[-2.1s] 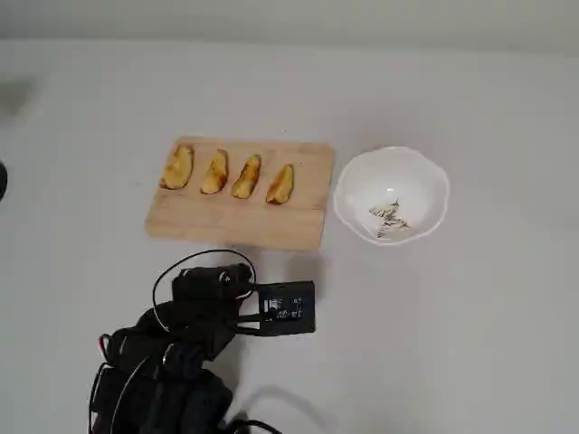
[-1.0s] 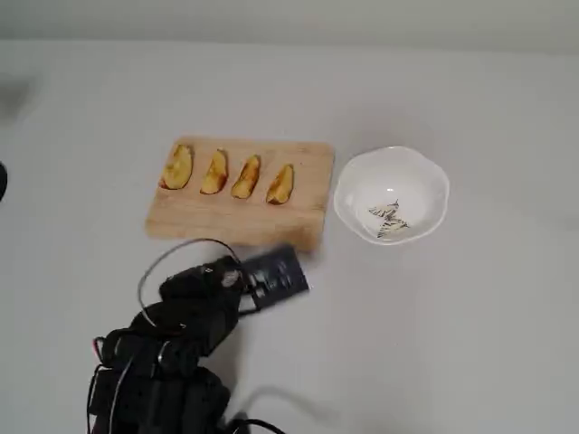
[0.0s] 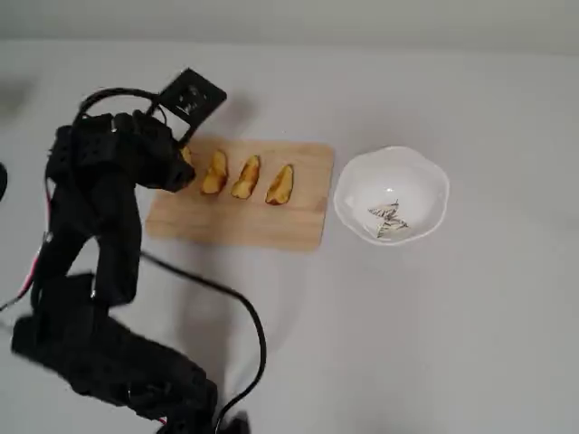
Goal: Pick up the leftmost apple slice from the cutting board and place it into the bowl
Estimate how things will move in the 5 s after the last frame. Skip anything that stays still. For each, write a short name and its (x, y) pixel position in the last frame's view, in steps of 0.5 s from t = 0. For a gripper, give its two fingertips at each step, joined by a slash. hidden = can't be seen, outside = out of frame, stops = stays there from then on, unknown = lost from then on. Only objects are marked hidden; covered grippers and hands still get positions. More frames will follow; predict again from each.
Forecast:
apple slice: (177, 167) (178, 167) (175, 159) (175, 119) (303, 131) (392, 185) (383, 210) stops
black robot gripper: (191, 178)/(168, 165) (193, 179)/(169, 167) (186, 169)/(167, 157) (180, 131)/(166, 113) (299, 144)/(303, 123) (380, 187)/(399, 166) (353, 168)/(371, 144) outside outside outside (163, 215)/(150, 203)

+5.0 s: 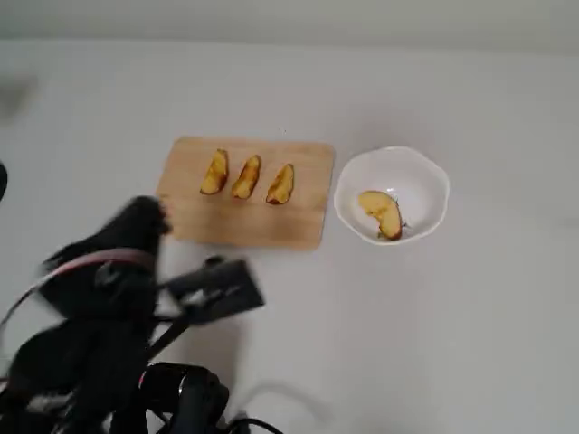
black robot gripper: (163, 215)/(150, 203) (250, 256)/(242, 251) (254, 266)/(246, 261) stops

